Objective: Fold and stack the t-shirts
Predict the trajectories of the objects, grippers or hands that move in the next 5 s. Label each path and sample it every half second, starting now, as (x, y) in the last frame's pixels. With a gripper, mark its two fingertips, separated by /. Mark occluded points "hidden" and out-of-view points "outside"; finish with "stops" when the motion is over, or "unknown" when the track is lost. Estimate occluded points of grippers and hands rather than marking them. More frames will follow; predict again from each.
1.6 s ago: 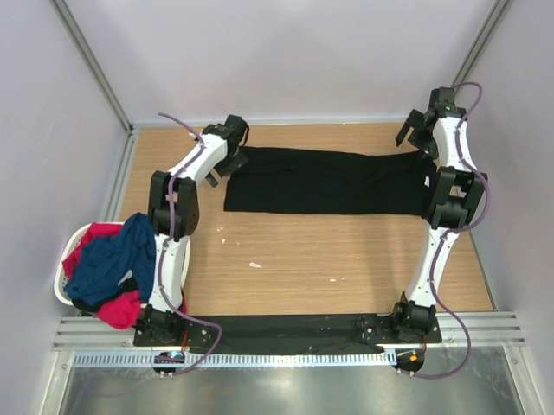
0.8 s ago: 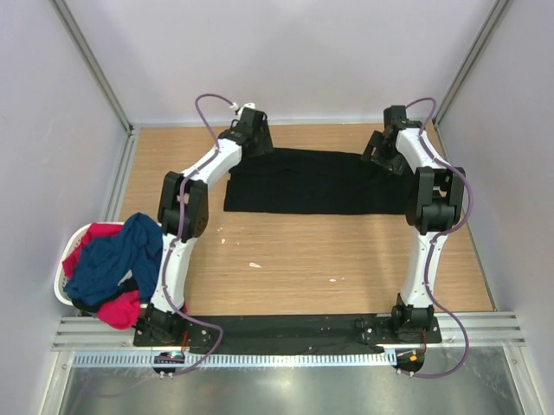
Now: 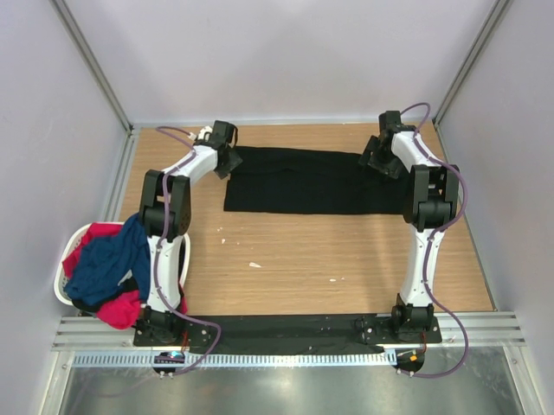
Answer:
black t-shirt: (330, 182) (330, 182) (330, 182) (330, 182) (330, 182) (329, 182) (329, 183) (329, 183) (325, 183) (314, 188) (306, 193)
robot's left gripper: (227, 173)/(236, 166) (233, 166)/(233, 166) (232, 166)/(232, 166) (231, 167)/(231, 167) (227, 165)/(227, 165) (227, 169)/(227, 169) (221, 175)/(221, 175) (220, 151)/(235, 141) (249, 155)/(251, 154) (234, 169)/(234, 169) (216, 197)/(218, 196)
robot's right gripper: (364, 171)/(384, 180) (364, 171)/(385, 181) (365, 171)/(385, 181) (365, 171)/(386, 181) (365, 167)/(385, 176) (360, 155)/(379, 164) (363, 159)/(382, 167) (362, 160)/(381, 167) (361, 160)/(380, 167) (345, 160)/(363, 165) (328, 141)/(352, 148)

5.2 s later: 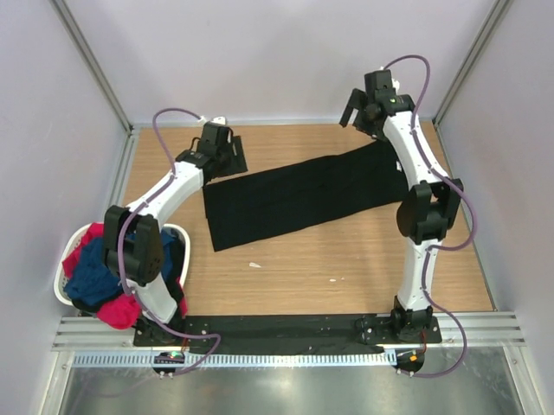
black t-shirt: (306, 193) (308, 193) (308, 192) (311, 211) (312, 224) stops
robot's left gripper: (226, 171)/(245, 167) (250, 192)/(269, 195) (253, 206)/(272, 209) (281, 243)/(299, 249) (302, 268)/(318, 271) (307, 271)/(322, 273) (286, 191)/(299, 185) (289, 179)/(295, 176) (294, 167)/(298, 165) (296, 168)/(298, 166) (304, 173)/(308, 170)
robot's right gripper: (344, 127)/(371, 137) (348, 173)/(371, 185) (346, 167)/(369, 178) (329, 156)/(352, 165) (306, 151)/(329, 160) (295, 150)/(319, 157) (290, 113)/(315, 117) (308, 138)/(325, 143) (321, 153)/(328, 155) (327, 157)/(329, 158) (327, 157)/(330, 157)

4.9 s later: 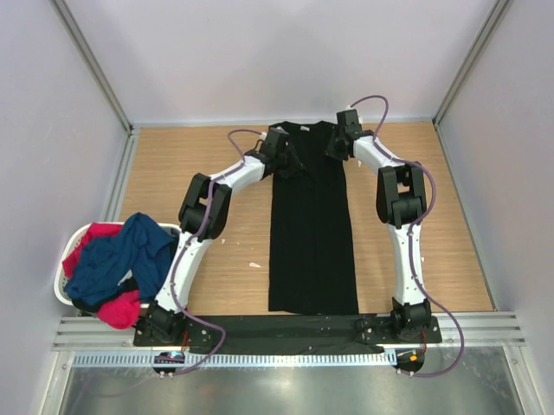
robot's left gripper: (303, 173)/(307, 170) (305, 172)/(308, 171) (304, 173)/(309, 169) (304, 173)/(305, 173) (306, 170)/(307, 170) (305, 170)/(305, 170) (298, 168)/(298, 167) (289, 175)/(296, 170) (294, 163)/(297, 160) (293, 165)/(296, 162) (292, 168)/(294, 166)

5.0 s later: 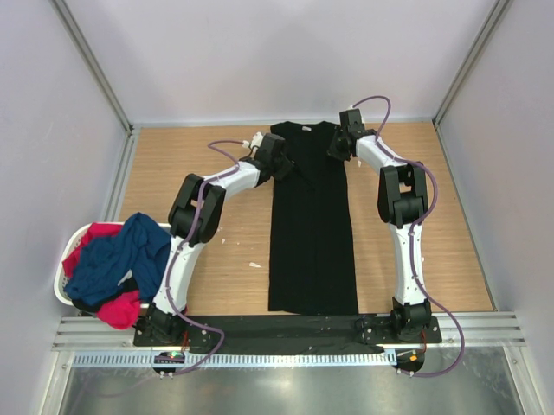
robot's left gripper: (292, 169)/(294, 167) (293, 170)/(296, 167) (295, 169)/(295, 169) (290, 164)/(290, 164) (281, 178)/(281, 178) (280, 184)/(280, 184) (276, 186)/(278, 184) (292, 124)/(302, 118) (299, 153)/(300, 152) (294, 153)/(301, 147) (273, 124)/(287, 115)
robot's right gripper: (329, 157)/(331, 158) (329, 157)/(331, 158) (329, 157)/(331, 158) (329, 157)/(331, 158) (329, 157)/(331, 158) (329, 157)/(331, 158) (329, 157)/(331, 158) (329, 157)/(332, 158) (330, 159)/(333, 160) (328, 158)/(334, 161) (328, 121)/(353, 130)

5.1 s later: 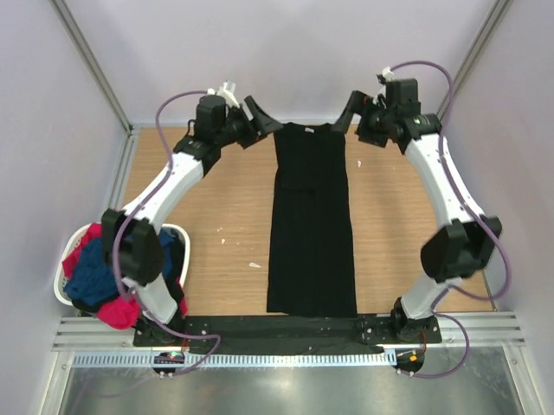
black t-shirt: (312, 223) (312, 223) (312, 223) (312, 223) (312, 223) (312, 223) (312, 223) (311, 212) (310, 201) (310, 191) (311, 186)
robot's left gripper: (269, 136)/(283, 126) (256, 269)/(271, 264) (261, 295)/(272, 290) (268, 308)/(279, 303) (267, 305)/(277, 300) (263, 305)/(272, 300) (268, 306)/(274, 303) (269, 302)/(269, 302) (272, 250)/(272, 250) (277, 211)/(277, 211) (280, 197)/(280, 197)
robot's right gripper: (333, 129)/(358, 139) (349, 262)/(373, 276) (349, 294)/(368, 305) (348, 303)/(363, 311) (347, 306)/(359, 312) (347, 307)/(357, 312) (347, 308)/(355, 312) (347, 303)/(348, 303) (333, 258)/(333, 259) (345, 212)/(346, 212) (346, 199)/(346, 199)

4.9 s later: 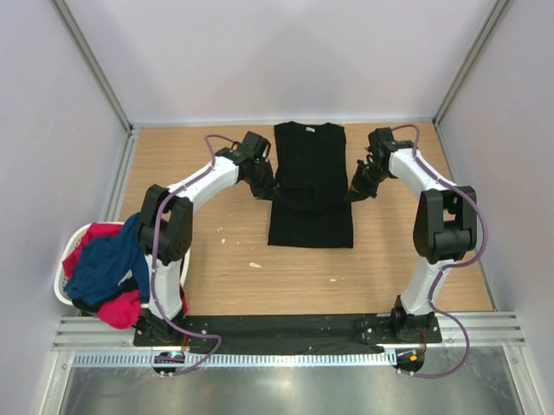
robot's left gripper: (280, 199)/(280, 199) (274, 192)/(274, 192) (276, 188)/(276, 188) (277, 187)/(277, 187) (269, 165)/(285, 156) (281, 185)/(290, 181) (289, 175)/(290, 175) (284, 182)/(284, 182) (273, 175)/(288, 168) (263, 234)/(280, 225) (269, 238)/(281, 231)
robot's right gripper: (346, 201)/(346, 201) (344, 194)/(344, 194) (346, 192)/(346, 192) (347, 191)/(347, 191) (341, 163)/(357, 174) (336, 184)/(344, 189) (339, 173)/(341, 173) (343, 184)/(344, 184) (339, 170)/(362, 181) (342, 233)/(365, 244) (344, 232)/(358, 239)

